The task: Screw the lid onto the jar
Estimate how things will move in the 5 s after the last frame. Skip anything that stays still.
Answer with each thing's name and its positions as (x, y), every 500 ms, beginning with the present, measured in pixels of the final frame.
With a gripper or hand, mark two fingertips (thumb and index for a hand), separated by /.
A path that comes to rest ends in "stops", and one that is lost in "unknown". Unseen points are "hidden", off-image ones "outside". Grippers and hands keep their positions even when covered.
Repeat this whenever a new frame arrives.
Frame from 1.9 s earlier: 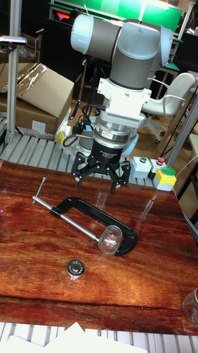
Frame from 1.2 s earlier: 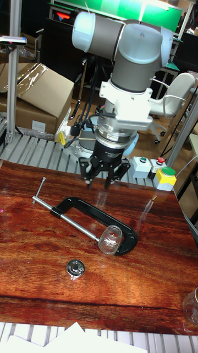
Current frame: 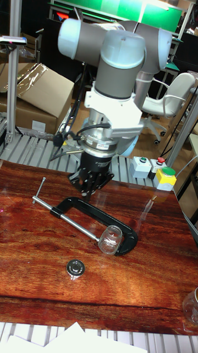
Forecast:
black two-finger gripper: (86, 202)/(88, 202) (76, 207)/(80, 207) (77, 208)/(80, 208) (79, 207)/(82, 208) (82, 209)/(85, 209) (81, 215)/(84, 214) (76, 228)/(84, 225) (72, 241)/(84, 235) (69, 254)/(83, 244) (69, 265)/(83, 254) (70, 277)/(82, 264)

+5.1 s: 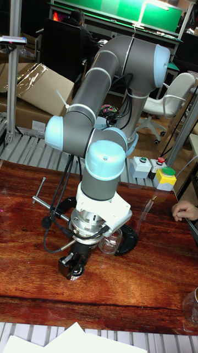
silver metal lid: (75, 268) (77, 259) (78, 250) (79, 241) (77, 238) (76, 234) (85, 233) (90, 232) (89, 233) (100, 230) (113, 227)
black two-finger gripper: (70, 277)/(82, 264) (70, 267)/(83, 256) (70, 257)/(85, 249) (70, 247)/(86, 242) (68, 243)/(86, 239) (67, 240)/(86, 237) (75, 236)/(94, 236) (80, 235)/(99, 236) (79, 237)/(98, 236) (90, 234)/(108, 233) (103, 230)/(121, 230)
human hand (upper in image) on the left: (178, 215)/(174, 216) (178, 215)/(174, 216) (178, 215)/(174, 216) (178, 216)/(174, 217) (178, 216)/(174, 217) (178, 216)/(174, 217) (178, 216)/(174, 217) (178, 217)/(173, 217) (176, 220)/(171, 220) (164, 225)/(154, 220) (148, 232)/(134, 221)

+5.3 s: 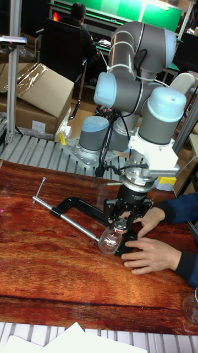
silver metal lid: (121, 225) (120, 226) (119, 228) (118, 229) (117, 229) (116, 230) (115, 230) (115, 231) (114, 232) (113, 233) (113, 233)
black two-finger gripper: (111, 228)/(129, 228) (111, 230)/(128, 228) (111, 232)/(126, 228) (110, 234)/(124, 227) (111, 236)/(122, 226) (111, 237)/(120, 225) (111, 238)/(119, 225) (111, 239)/(119, 226) (109, 240)/(118, 227) (108, 240)/(118, 228) (105, 239)/(119, 231)
human hand (upper in image) on the left: (139, 236)/(121, 221) (139, 237)/(123, 221) (139, 237)/(126, 222) (139, 237)/(127, 222) (139, 237)/(125, 224) (139, 237)/(124, 226) (139, 238)/(123, 227) (139, 238)/(123, 227) (139, 238)/(122, 227) (138, 238)/(121, 228) (138, 238)/(119, 226)
human hand (lower in image) on the right: (138, 239)/(126, 244) (134, 238)/(122, 247) (129, 236)/(117, 251) (125, 235)/(112, 253) (124, 235)/(110, 252) (123, 236)/(107, 251) (123, 236)/(105, 251) (123, 236)/(105, 251) (122, 236)/(104, 251) (121, 237)/(104, 251) (121, 238)/(104, 252)

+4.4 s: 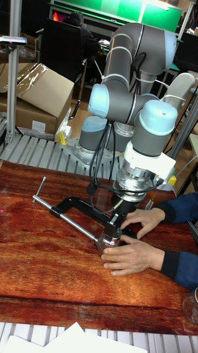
silver metal lid: (113, 233) (113, 233) (112, 233) (112, 241) (111, 260) (110, 271) (108, 279) (107, 287) (107, 289) stops
small clear glass jar: (109, 241) (109, 241) (108, 241) (108, 242) (108, 244) (108, 245) (109, 245) (111, 244) (112, 243) (112, 242) (113, 242)
black two-finger gripper: (108, 240)/(117, 227) (106, 239)/(119, 231) (104, 238)/(120, 234) (102, 240)/(121, 239) (101, 244)/(122, 246) (100, 246)/(123, 247) (101, 246)/(124, 243) (102, 247)/(124, 239) (103, 240)/(122, 229) (104, 237)/(119, 223) (105, 241)/(118, 226)
human hand (upper in image) on the left: (138, 238)/(122, 228) (138, 238)/(120, 226) (138, 238)/(118, 224) (138, 238)/(118, 224) (138, 238)/(121, 226) (138, 238)/(123, 226) (139, 238)/(124, 226) (139, 238)/(125, 226) (139, 237)/(125, 226) (139, 236)/(124, 226) (139, 234)/(124, 223)
human hand (lower in image) on the right: (121, 237)/(104, 251) (121, 238)/(104, 252) (120, 238)/(103, 252) (120, 239)/(103, 253) (121, 242)/(103, 257) (121, 242)/(104, 258) (123, 241)/(106, 258) (124, 239)/(109, 257) (124, 238)/(109, 253) (124, 236)/(112, 249) (127, 233)/(120, 245)

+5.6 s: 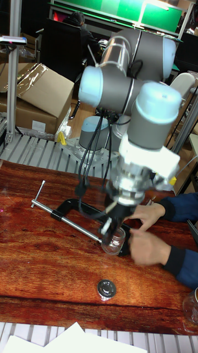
black two-finger gripper: (105, 245)/(117, 230) (105, 266)/(115, 249) (104, 276)/(114, 259) (103, 275)/(114, 258) (103, 275)/(114, 258) (103, 266)/(116, 250) (105, 253)/(119, 238) (106, 247)/(120, 233) (106, 247)/(120, 233) (106, 254)/(119, 240) (105, 262)/(118, 248)
human hand (lower in image) on the right: (131, 230)/(130, 241) (132, 229)/(131, 239) (133, 229)/(132, 237) stops

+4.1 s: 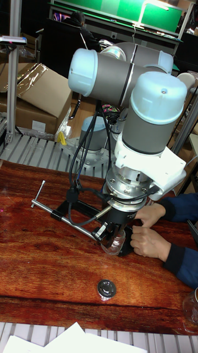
silver metal lid: (107, 289) (107, 289) (107, 289) (107, 289) (107, 289) (107, 289) (107, 289) (107, 289) (107, 289) (108, 281) (109, 268)
black two-finger gripper: (106, 247)/(120, 233) (106, 256)/(119, 241) (105, 264)/(118, 250) (105, 271)/(117, 256) (104, 283)/(116, 266) (103, 296)/(115, 276) (102, 306)/(114, 284) (100, 300)/(112, 280) (102, 298)/(112, 282) (103, 290)/(113, 276) (103, 276)/(115, 264)
human hand (lower in image) on the right: (133, 227)/(132, 237) (133, 227)/(132, 237) (133, 228)/(132, 237) (133, 228)/(132, 237) (133, 228)/(132, 237) (133, 228)/(132, 237) (133, 228)/(132, 237) (133, 228)/(132, 237) (133, 228)/(132, 237) (132, 229)/(131, 240) (130, 232)/(129, 245)

